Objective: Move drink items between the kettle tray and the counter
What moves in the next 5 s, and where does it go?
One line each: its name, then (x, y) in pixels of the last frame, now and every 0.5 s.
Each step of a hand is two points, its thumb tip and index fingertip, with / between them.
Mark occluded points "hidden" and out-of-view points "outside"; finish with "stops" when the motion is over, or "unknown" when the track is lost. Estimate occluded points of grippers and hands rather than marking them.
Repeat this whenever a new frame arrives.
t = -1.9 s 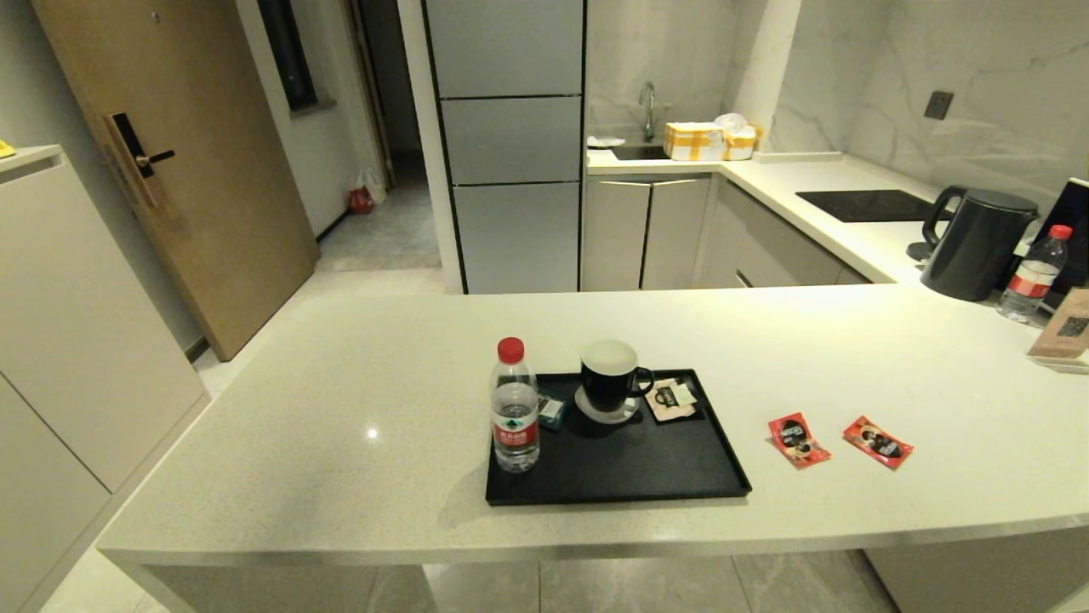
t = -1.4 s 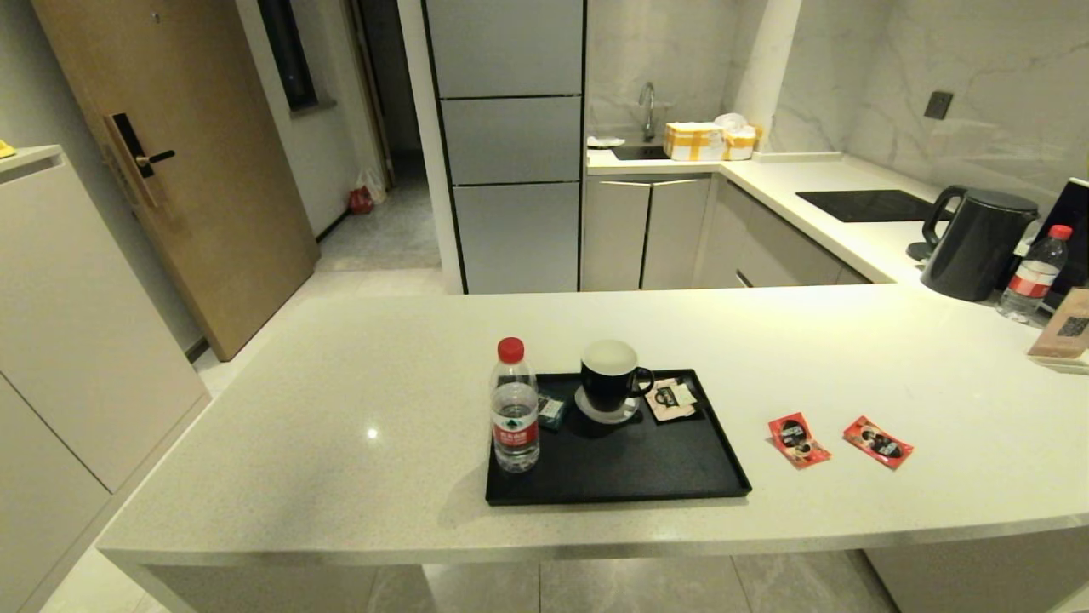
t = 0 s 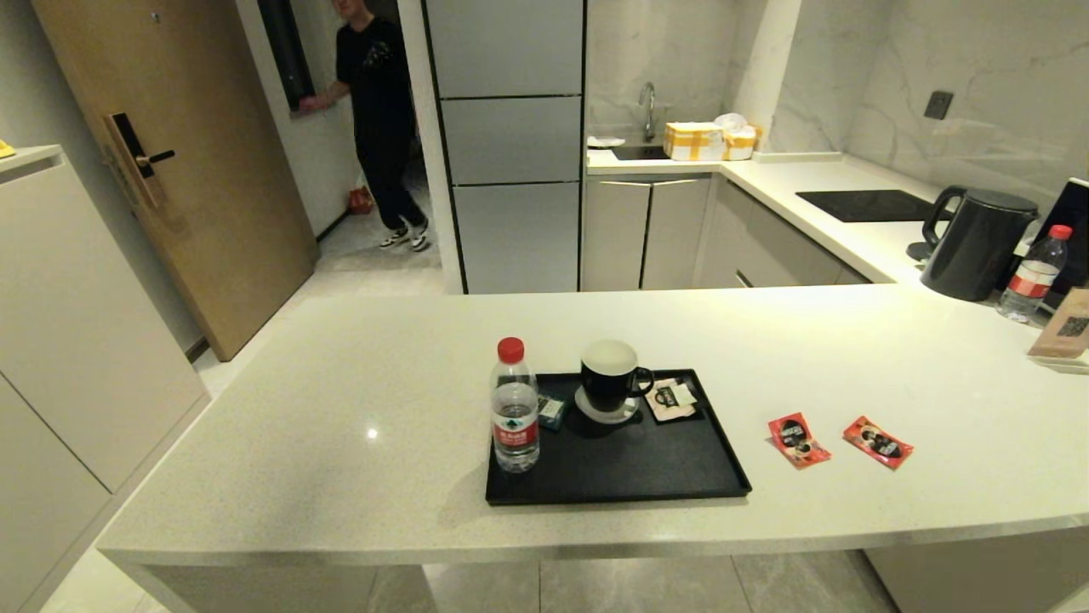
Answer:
hand on the left: (305, 100)/(299, 107) (316, 114)/(312, 121) (328, 127)/(324, 135) (335, 136)/(332, 145) outside outside outside outside outside outside outside

